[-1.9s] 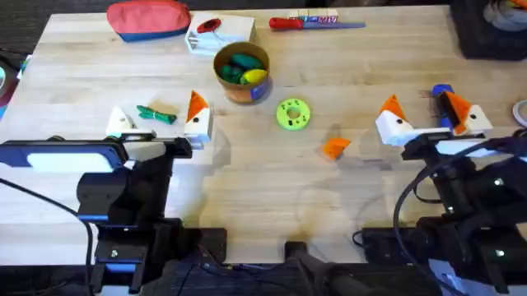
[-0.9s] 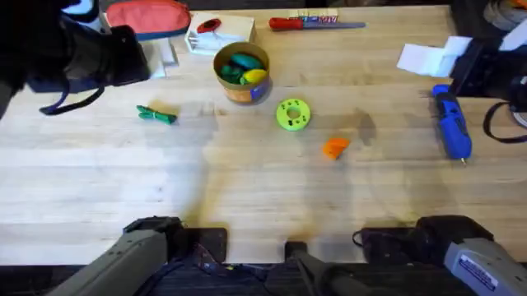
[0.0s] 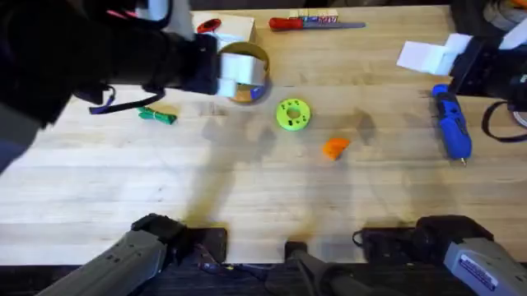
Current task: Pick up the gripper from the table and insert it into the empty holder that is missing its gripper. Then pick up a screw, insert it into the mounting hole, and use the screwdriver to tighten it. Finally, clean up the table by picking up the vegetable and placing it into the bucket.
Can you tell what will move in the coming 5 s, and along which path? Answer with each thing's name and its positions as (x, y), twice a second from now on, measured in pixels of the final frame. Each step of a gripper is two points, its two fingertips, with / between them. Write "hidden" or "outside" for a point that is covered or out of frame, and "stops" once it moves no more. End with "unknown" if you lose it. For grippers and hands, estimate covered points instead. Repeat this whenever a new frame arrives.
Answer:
orange gripper finger piece: (335, 147) (335, 147) (335, 147) (335, 147) (335, 147) (335, 147) (335, 147) (335, 147) (335, 147) (335, 147) (337, 135)
left gripper: (216, 29)/(255, 66) (243, 23)/(296, 61) (232, 42)/(304, 76) (208, 88)/(286, 115) (214, 109)/(284, 138) (217, 112)/(285, 142) stops
right gripper: (408, 62)/(453, 38) (408, 62)/(453, 38) (408, 62)/(453, 38) (408, 62)/(453, 38) (408, 62)/(453, 38) (408, 62)/(453, 38) (404, 67)/(449, 42) (355, 126)/(391, 109) (336, 156)/(359, 137) (337, 152)/(350, 140) (339, 136)/(345, 130)

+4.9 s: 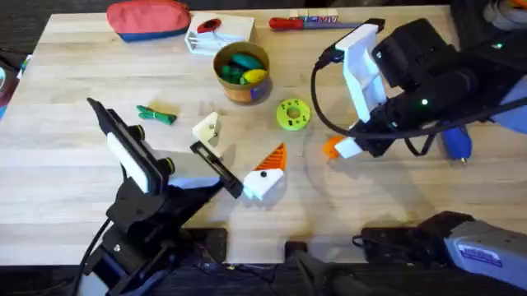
orange gripper finger piece: (335, 147) (343, 100) (314, 93) (275, 120) (259, 133) (251, 133) (238, 132) (228, 129) (223, 127) (220, 124) (212, 121)
left gripper: (217, 112)/(285, 142) (217, 112)/(285, 142) (220, 113)/(287, 146) (234, 119)/(296, 163) (241, 122)/(300, 172) (239, 120)/(299, 169) (232, 118)/(294, 159) (222, 114)/(288, 147) (216, 112)/(283, 141) (211, 111)/(279, 136) (202, 111)/(272, 126)
right gripper: (338, 149)/(344, 143) (344, 100)/(349, 95) (317, 89)/(322, 91) (280, 113)/(285, 120) (265, 124)/(270, 132) (256, 123)/(262, 131) (240, 120)/(246, 128) (230, 116)/(237, 123) (225, 113)/(232, 120) (222, 109)/(229, 116) (213, 107)/(219, 114)

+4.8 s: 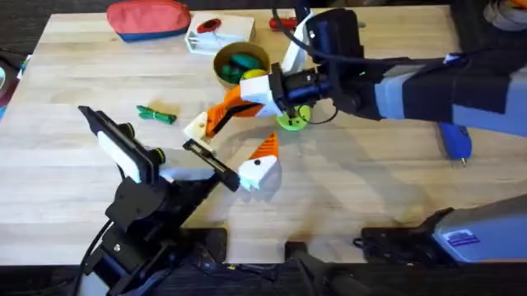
orange gripper finger piece: (217, 120) (210, 122) (213, 123) (219, 124) (224, 126) (233, 128) (245, 134) (254, 141) stops
left gripper: (206, 111)/(275, 131) (201, 111)/(270, 123) (205, 110)/(273, 127) (217, 110)/(279, 134) (235, 113)/(284, 142) (252, 118)/(290, 151) (267, 128)/(297, 167) (278, 138)/(303, 183) stops
right gripper: (220, 105)/(226, 113) (209, 108)/(216, 115) (212, 109)/(219, 116) (215, 112)/(223, 120) (214, 120)/(225, 128) (228, 104)/(239, 111) (258, 105)/(269, 106) (285, 124)/(296, 118) (286, 125)/(294, 120) (288, 124)/(293, 121) (291, 118)/(295, 115)

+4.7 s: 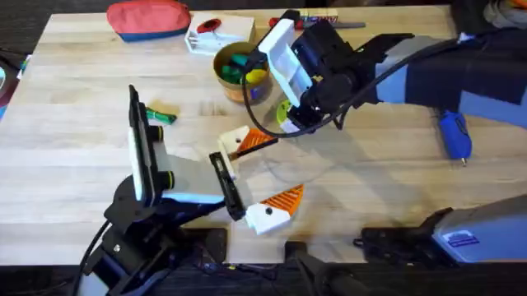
orange gripper finger piece: (254, 141) (254, 141) (254, 141) (259, 145) (263, 152) (264, 154) (265, 155) hidden hidden hidden (268, 161)
left gripper: (278, 138)/(303, 183) (278, 138)/(303, 183) (278, 138)/(303, 183) (284, 143)/(306, 192) (288, 153)/(308, 203) (289, 156)/(308, 207) (290, 158)/(308, 209) (290, 158)/(308, 209) (290, 158)/(308, 208) (290, 157)/(307, 207) (293, 163)/(305, 199)
right gripper: (289, 124)/(292, 121) (293, 114)/(296, 111) (298, 98)/(301, 96) (257, 109)/(260, 106) (241, 133)/(244, 130) (242, 144)/(245, 141) (245, 152)/(249, 150) (246, 154)/(250, 150) (236, 173)/(265, 141) (289, 160)/(322, 119) (328, 152)/(365, 107)

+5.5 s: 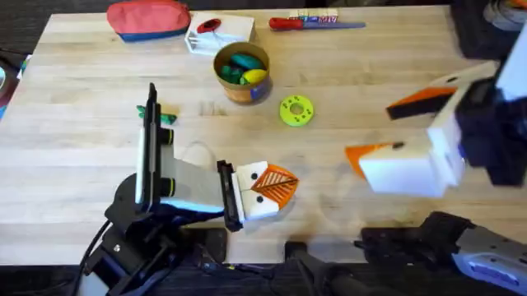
blue electric screwdriver: (452, 123) (452, 123) (452, 123) (452, 123) (452, 123) (452, 123) (452, 123) (447, 123) (450, 105) (455, 59) (377, 65)
right gripper: (346, 150)/(388, 111) (407, 96)/(471, 87) (429, 102)/(482, 97) (430, 109)/(479, 100) (422, 109)/(471, 100) (423, 109)/(470, 100) (427, 110)/(466, 100) (431, 104)/(454, 99) (439, 80)/(464, 77) (458, 15)/(486, 21) (387, 32)/(412, 13)

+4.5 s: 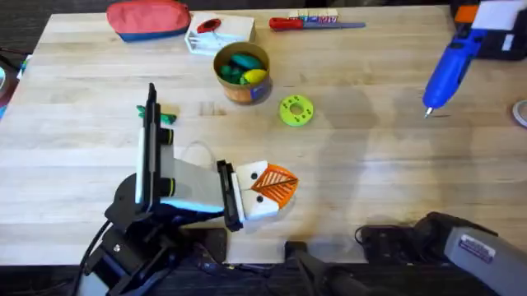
blue electric screwdriver: (455, 59) (377, 65) (320, 71) (277, 76) (257, 84) (251, 89) (248, 89) (248, 90) (248, 90) (248, 90) (254, 87)
right gripper: (458, 15)/(486, 21) (387, 32)/(412, 13) (322, 50)/(350, 19) (261, 68)/(295, 34) (234, 80)/(268, 46) (229, 84)/(261, 51) (226, 84)/(258, 51) (226, 86)/(257, 53) (226, 86)/(257, 53) (226, 86)/(257, 53) (231, 83)/(264, 49)

